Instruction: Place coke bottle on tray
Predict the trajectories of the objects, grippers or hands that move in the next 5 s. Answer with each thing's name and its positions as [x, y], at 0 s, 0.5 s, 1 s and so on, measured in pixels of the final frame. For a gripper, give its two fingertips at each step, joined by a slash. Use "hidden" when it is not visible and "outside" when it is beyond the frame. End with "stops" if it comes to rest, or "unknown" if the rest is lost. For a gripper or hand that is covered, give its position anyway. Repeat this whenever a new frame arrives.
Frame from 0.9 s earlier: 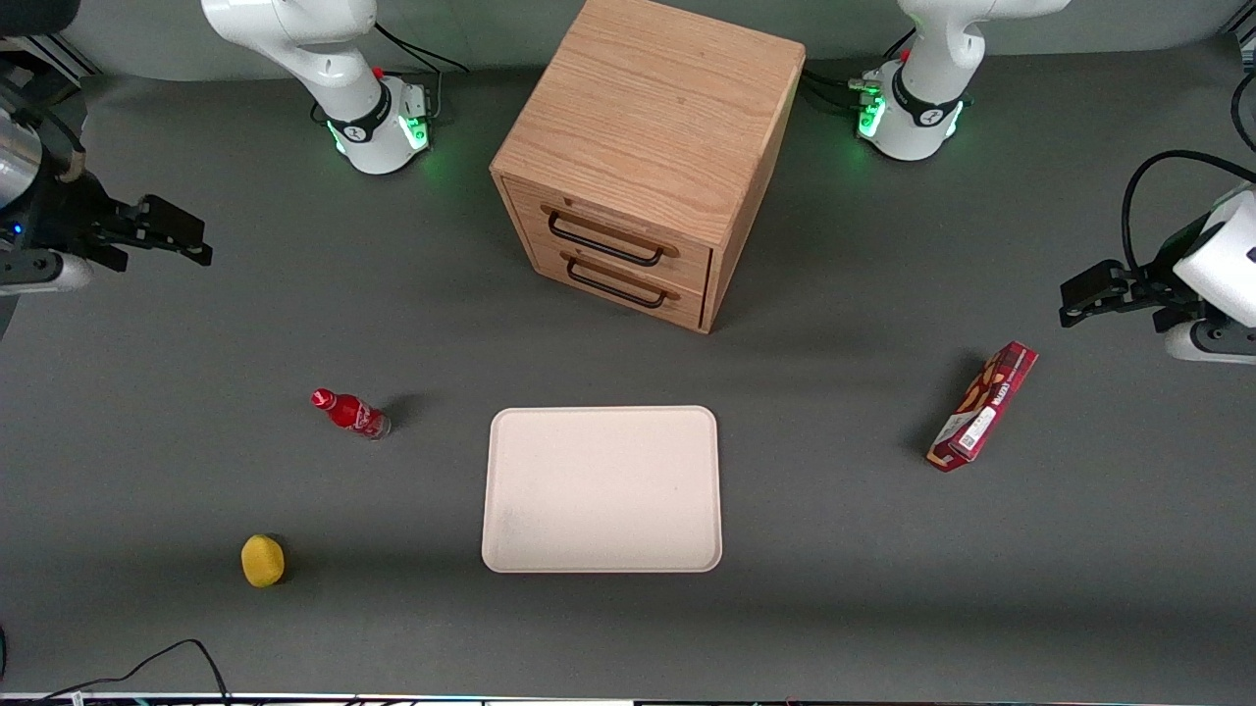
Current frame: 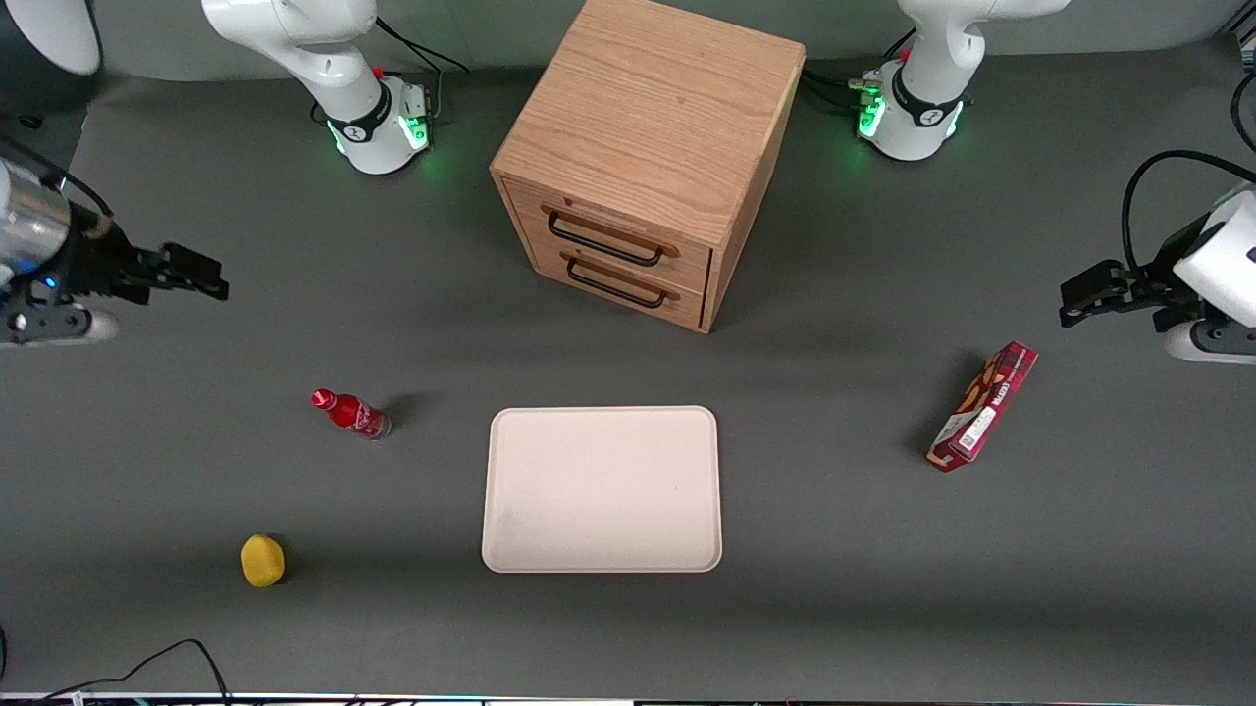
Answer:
red coke bottle: [353, 414] [353, 414] [353, 414] [351, 412] [349, 410] [324, 390] [307, 371] [355, 408] [472, 507] [502, 527] [507, 532]
gripper: [153, 299]/[226, 295] [248, 392]/[310, 388] [303, 401]/[357, 397] [308, 400]/[342, 396] [311, 400]/[329, 398] [282, 375]/[302, 372] [201, 313]/[226, 310] [316, 398]/[340, 394] [437, 493]/[458, 489] [471, 516]/[491, 513] [475, 516]/[496, 513]

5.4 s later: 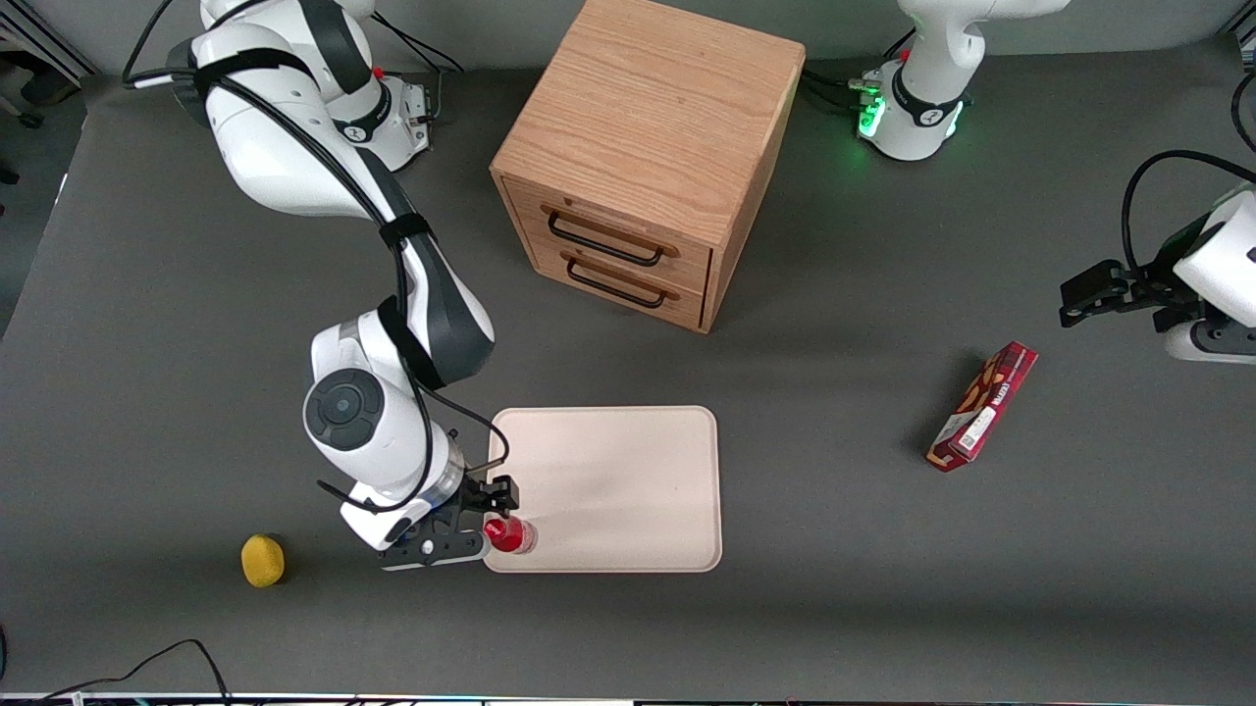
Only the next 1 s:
gripper: [456, 519]/[504, 512] [347, 444]/[416, 440] [233, 321]/[301, 319]

